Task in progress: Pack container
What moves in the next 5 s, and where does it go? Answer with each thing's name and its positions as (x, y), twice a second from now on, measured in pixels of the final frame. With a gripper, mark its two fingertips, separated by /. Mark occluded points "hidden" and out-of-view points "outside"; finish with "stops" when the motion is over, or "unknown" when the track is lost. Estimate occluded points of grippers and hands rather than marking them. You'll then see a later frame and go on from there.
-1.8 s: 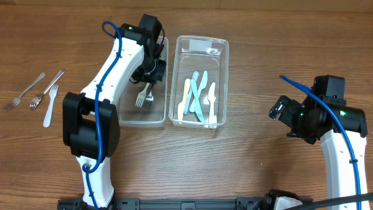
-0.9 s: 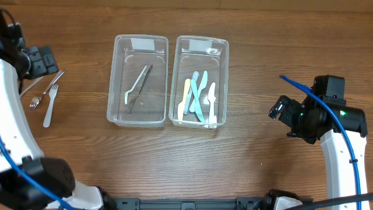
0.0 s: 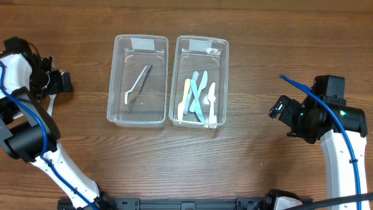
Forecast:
pale blue plastic fork: (51, 106) (51, 106) (53, 105) (62, 105) (105, 91) (135, 88) (141, 96) stops
robot's left gripper: (47, 96)/(73, 90) (47, 97)/(73, 92) (54, 94)/(64, 92) (59, 94)/(64, 93) (84, 56)/(90, 57) (146, 73)/(151, 74) (108, 49)/(138, 62) (5, 61)/(41, 60) (30, 86)/(58, 85) (32, 91)/(59, 92) (38, 97)/(59, 97)

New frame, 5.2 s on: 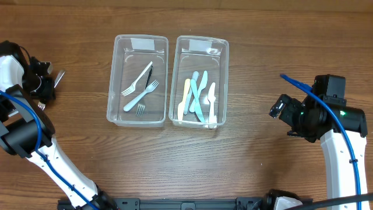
shiny metal fork: (51, 90) (49, 92) (45, 75) (104, 63) (147, 69) (150, 78) (153, 88) stops
slender metal fork: hidden hidden (24, 92) (24, 92) (25, 92) (26, 91) (27, 90) (27, 90) (28, 91) (30, 92) (35, 94)
robot's left gripper: (44, 98)/(55, 98) (50, 99)/(51, 99) (45, 85)/(45, 85) (116, 55)/(116, 55) (146, 79)/(147, 79) (55, 47)/(93, 51) outside/(29, 72) (17, 82)/(43, 91) (23, 91)/(47, 99) (32, 98)/(52, 103) (30, 98)/(48, 98)

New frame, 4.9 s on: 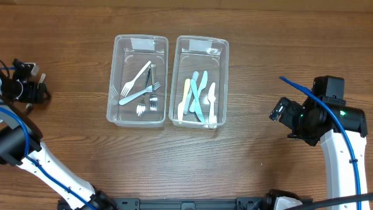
slender metal fork: (35, 94) (34, 94) (31, 92) (32, 91) (46, 87) (86, 85) (125, 83) (149, 83) (151, 85) stops
robot's left gripper: (32, 96)/(52, 97) (27, 101)/(38, 101) (28, 95)/(33, 95) (33, 96)/(33, 96) (37, 75)/(37, 75) (117, 62)/(117, 62) (143, 86)/(144, 87) (124, 59)/(153, 66) (79, 19)/(118, 27) (56, 88)/(101, 92) (72, 138)/(109, 141)
robot's right gripper: (273, 114)/(298, 130) (273, 114)/(298, 130) (273, 114)/(298, 130) (273, 114)/(298, 130) (273, 111)/(299, 128) (273, 113)/(298, 129) (273, 113)/(298, 129) (276, 94)/(301, 110) (275, 60)/(304, 70) (269, 106)/(302, 110) (266, 135)/(297, 138)

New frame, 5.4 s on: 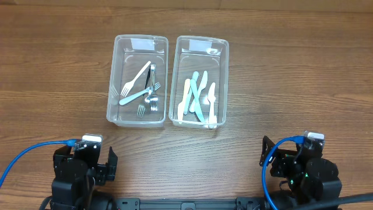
robot's left gripper: (73, 145)/(109, 149) (73, 145)/(109, 149) (73, 145)/(109, 149) (73, 145)/(109, 149) (73, 145)/(109, 149) (73, 145)/(109, 149) (88, 120)/(123, 126) (89, 116)/(121, 116) stops
robot's right gripper: (265, 139)/(296, 142) (267, 141)/(298, 145) (278, 115)/(312, 115) (253, 117)/(282, 115) stops

